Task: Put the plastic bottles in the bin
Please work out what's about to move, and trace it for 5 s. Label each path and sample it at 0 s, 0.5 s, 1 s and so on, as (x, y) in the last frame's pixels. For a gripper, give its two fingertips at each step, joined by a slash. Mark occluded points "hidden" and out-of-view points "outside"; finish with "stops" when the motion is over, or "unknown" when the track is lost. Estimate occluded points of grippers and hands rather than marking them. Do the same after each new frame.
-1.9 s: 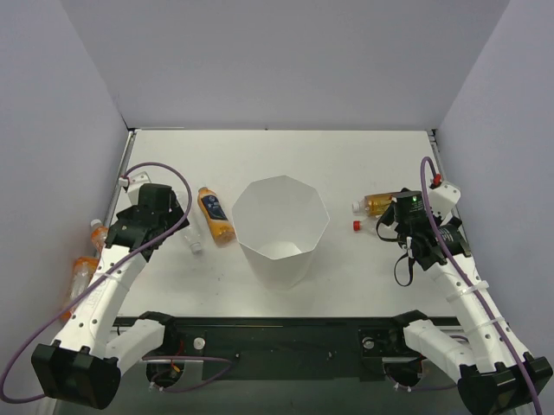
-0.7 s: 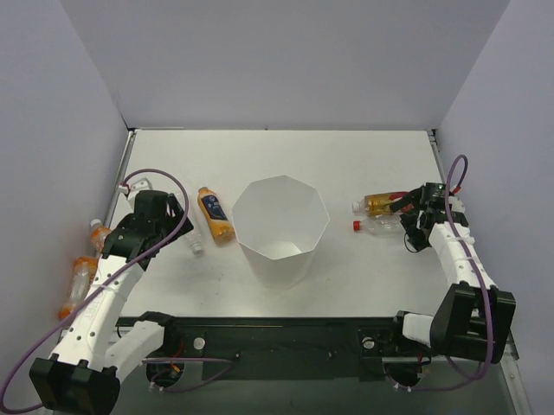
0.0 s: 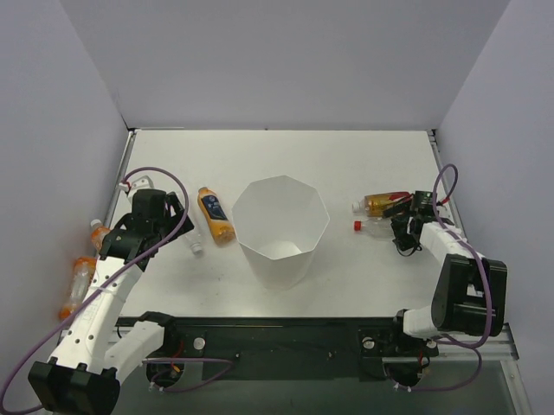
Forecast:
clear bottle with red cap: (382, 227) (390, 212) (394, 157) (278, 234) (288, 249) stops
amber bottle with red label: (385, 204) (385, 204) (385, 204) (385, 204) (385, 204) (385, 204) (386, 202) (391, 190) (364, 159) (289, 206) (266, 236)
robot's left gripper: (159, 236)/(187, 222) (158, 235)/(186, 222) (159, 238)/(187, 224) (157, 240)/(184, 226) (155, 243)/(183, 228) (154, 244)/(182, 228) (152, 245)/(180, 229) (152, 246)/(180, 230) (156, 247)/(182, 230) (163, 231)/(188, 215) (181, 224)/(204, 212)
robot's right gripper: (386, 219)/(395, 239) (400, 226)/(408, 240) (396, 152)/(409, 163) (282, 202)/(318, 195) (417, 165)/(446, 189) (396, 192)/(410, 220) (389, 188)/(398, 216) (389, 198)/(393, 212) (382, 121)/(393, 135) (277, 185)/(309, 182) (334, 171)/(371, 175)

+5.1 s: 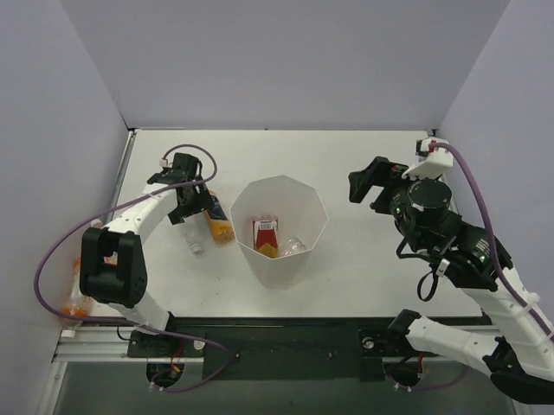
clear bottle with white cap: (190, 224) (189, 224) (189, 221) (203, 143) (270, 183) (275, 249) (267, 251) stops
orange bottle with dark blue label: (216, 216) (216, 216) (216, 216) (216, 216) (216, 216) (216, 216) (216, 216) (216, 216) (218, 200) (231, 128) (270, 173)
robot's left gripper: (184, 220)/(207, 210) (173, 228)/(198, 218) (177, 229)/(195, 222) (180, 135)/(202, 129) (269, 186)/(291, 194) (180, 157)/(205, 148) (183, 212)/(206, 199) (200, 216)/(223, 206) (203, 215)/(218, 210) (224, 129)/(244, 129) (283, 198)/(300, 206)
robot's right gripper: (350, 174)/(387, 181) (339, 187)/(376, 192) (340, 189)/(376, 195) (345, 189)/(381, 196) (353, 189)/(389, 197) (354, 189)/(390, 197) (355, 193)/(391, 201) (356, 194)/(391, 202) (357, 196)/(393, 204) (358, 196)/(394, 205) (364, 201)/(400, 209)

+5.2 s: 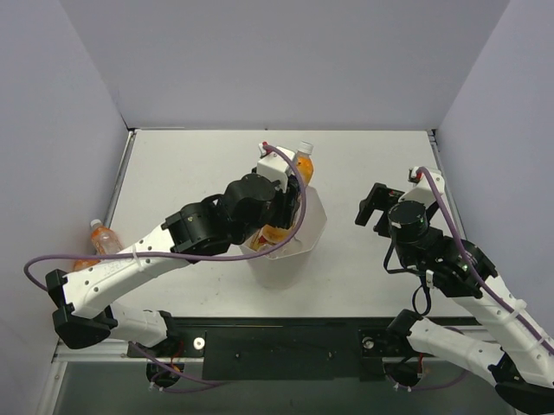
orange bottle with dark blue label: (288, 195) (287, 202) (289, 211) (295, 221) (293, 220) (293, 220) (293, 221) (286, 221) stops
clear bottle with orange label: (108, 250) (108, 250) (108, 250) (108, 250) (108, 250) (108, 250) (108, 250) (111, 248) (115, 246) (121, 242) (153, 172)
robot's left gripper: (282, 195)/(299, 203) (268, 194)/(295, 204) (238, 185)/(272, 192) (124, 209)/(154, 191) (125, 248)/(151, 231) (116, 256)/(142, 241) (113, 262)/(138, 248) (104, 265)/(127, 249) (110, 264)/(127, 253) (118, 258)/(133, 246) (127, 195)/(146, 184)
robot's right gripper: (364, 202)/(400, 211) (362, 203)/(398, 211) (357, 203)/(393, 212) (353, 203)/(388, 211) (345, 207)/(380, 213) (336, 208)/(370, 214) (327, 207)/(360, 212) (315, 200)/(348, 204) (326, 195)/(359, 200) (381, 174)/(418, 184) (370, 178)/(408, 187)

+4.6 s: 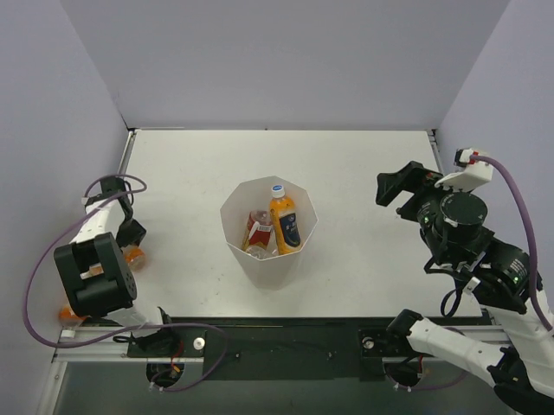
clear bottle with orange label: (122, 241) (160, 156) (244, 159) (259, 202) (251, 216) (246, 217) stops
robot's left gripper: (121, 256)/(136, 245) (137, 176)/(157, 165) (245, 176)/(261, 182) (223, 190)/(251, 194) (85, 241)/(112, 223) (87, 259)/(114, 249) (89, 260)/(112, 253) (88, 268)/(112, 263) (86, 269)/(112, 265) (75, 269)/(99, 265) (79, 273)/(102, 270)
robot's right gripper: (379, 175)/(416, 185) (370, 178)/(407, 187) (371, 178)/(408, 187) (374, 182)/(411, 191) (369, 184)/(407, 190) (382, 188)/(422, 194) (382, 193)/(422, 197) (382, 193)/(421, 199) (377, 198)/(416, 204) stops

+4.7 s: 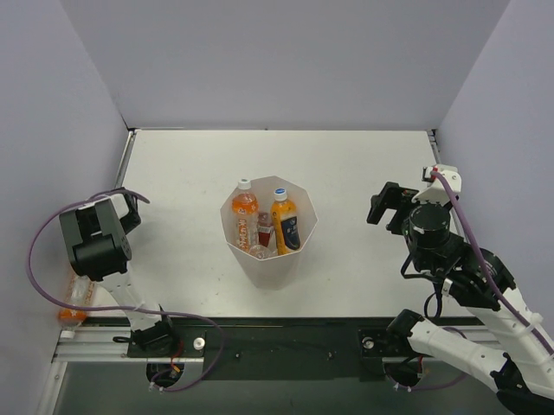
clear bottle with orange label: (79, 292) (79, 292) (79, 292) (79, 292) (79, 292) (79, 294) (80, 296) (80, 299) (96, 273) (124, 227) (136, 158)
robot's left gripper: (77, 271)/(100, 267) (78, 274)/(102, 270) (77, 273)/(101, 270) (76, 271)/(98, 268) (76, 261)/(96, 260) (78, 264)/(98, 262) (76, 270)/(96, 269) (76, 271)/(93, 270) (91, 254)/(102, 252) (134, 208)/(148, 205) (129, 135)/(153, 126)
robot's right gripper: (375, 197)/(413, 203) (375, 195)/(414, 203) (370, 195)/(407, 203) (367, 195)/(404, 203) (362, 198)/(399, 206) (359, 202)/(394, 210) stops

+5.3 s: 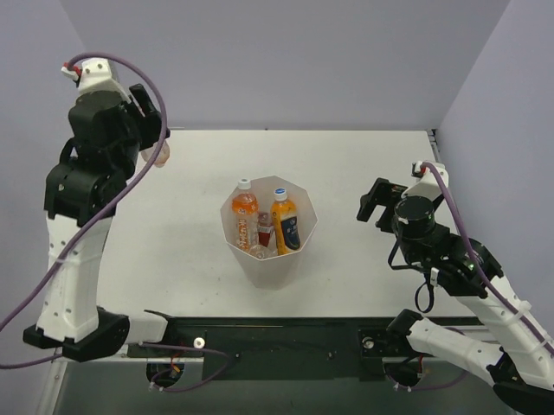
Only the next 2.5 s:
clear bottle with orange label: (153, 145) (202, 143) (242, 184) (267, 215) (278, 226) (283, 229)
robot's left gripper: (130, 124)/(159, 114) (178, 113)/(200, 113) (219, 169)/(233, 173) (248, 187)/(264, 191) (253, 186)/(275, 194) (196, 160)/(225, 162)
robot's right gripper: (364, 197)/(401, 205) (370, 197)/(406, 207) (375, 198)/(411, 208) (375, 198)/(411, 209) (375, 197)/(410, 209) (393, 192)/(433, 207)

